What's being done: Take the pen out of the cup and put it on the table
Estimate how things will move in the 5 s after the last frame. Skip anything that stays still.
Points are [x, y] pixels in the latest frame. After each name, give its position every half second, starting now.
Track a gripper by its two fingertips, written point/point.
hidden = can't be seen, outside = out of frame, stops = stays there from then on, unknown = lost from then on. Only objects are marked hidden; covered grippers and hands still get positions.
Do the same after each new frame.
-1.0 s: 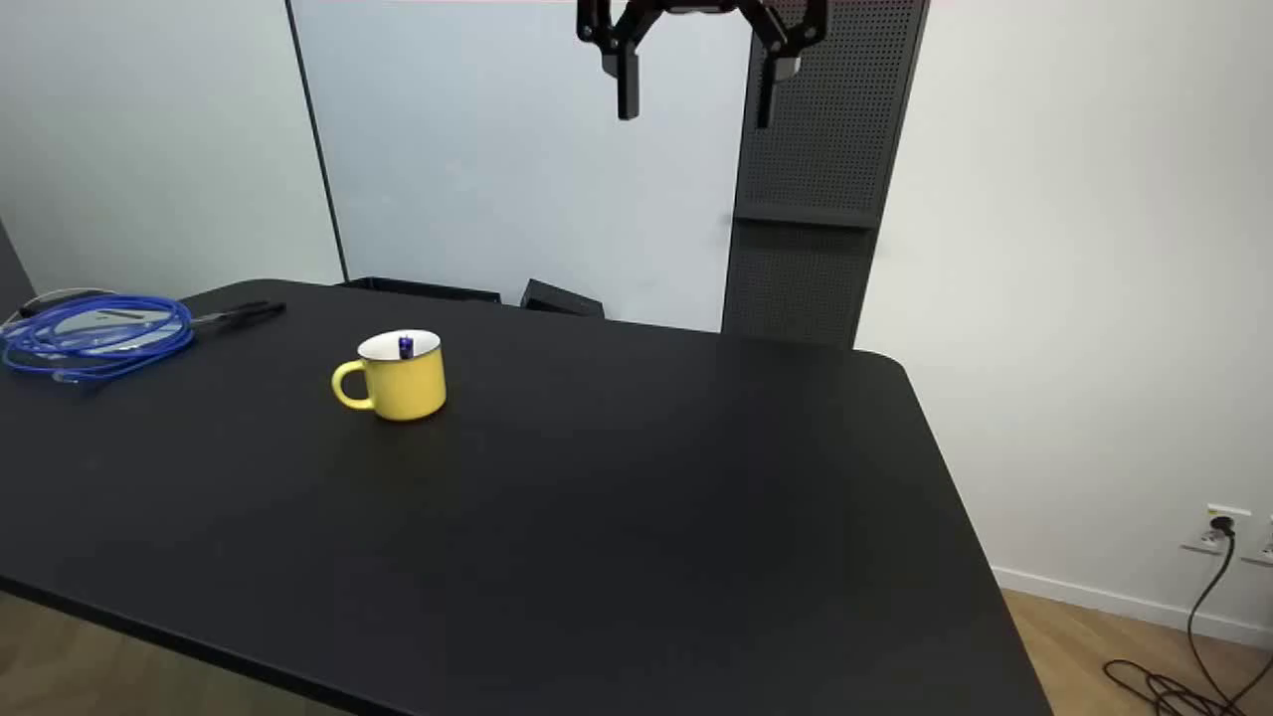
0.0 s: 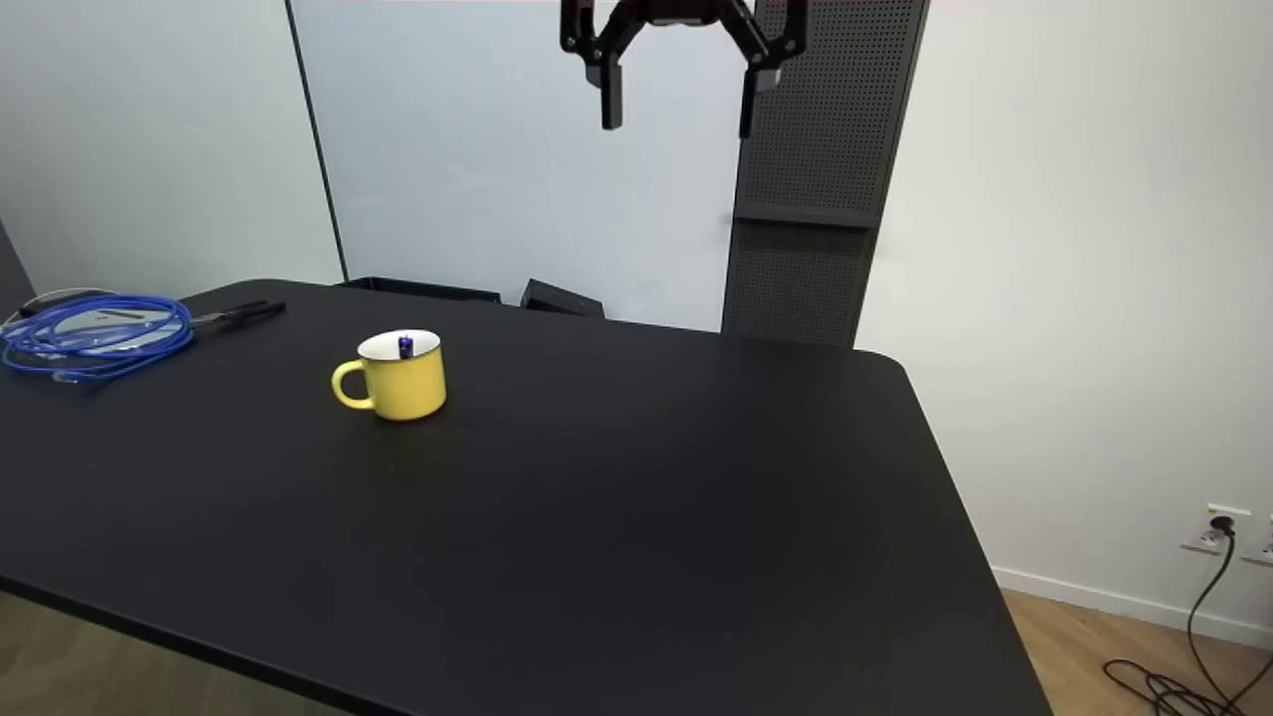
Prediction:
gripper: [743, 137]/[621, 130] [566, 199]/[458, 196] [453, 235]/[355, 240] [429, 289]/[335, 298] [422, 324]/[329, 334] [422, 334]/[330, 345] [419, 338]/[326, 349] [405, 333]/[316, 345] [422, 327]/[338, 337] [435, 334]/[353, 344] [427, 344]/[373, 350]

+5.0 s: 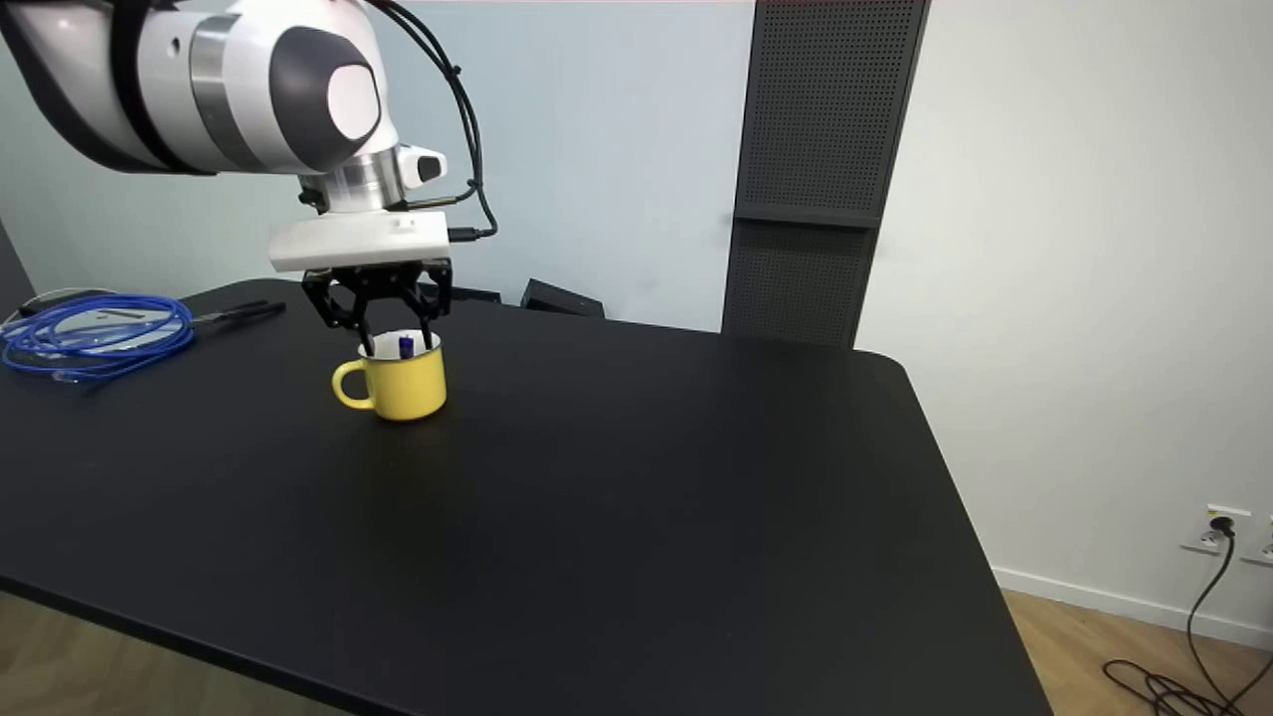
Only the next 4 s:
white pen with blue cap: [410, 368] [410, 367] [406, 350] [366, 297] [332, 255] [320, 290] [308, 350] [339, 425] [356, 424]
gripper: [427, 344]/[373, 350] [412, 348]/[396, 350] [410, 336]/[394, 338] [370, 286]/[353, 287] [337, 238]/[319, 239] [323, 276]/[304, 277] [315, 339]/[296, 340] [339, 362]/[295, 365] [396, 349]/[313, 356]

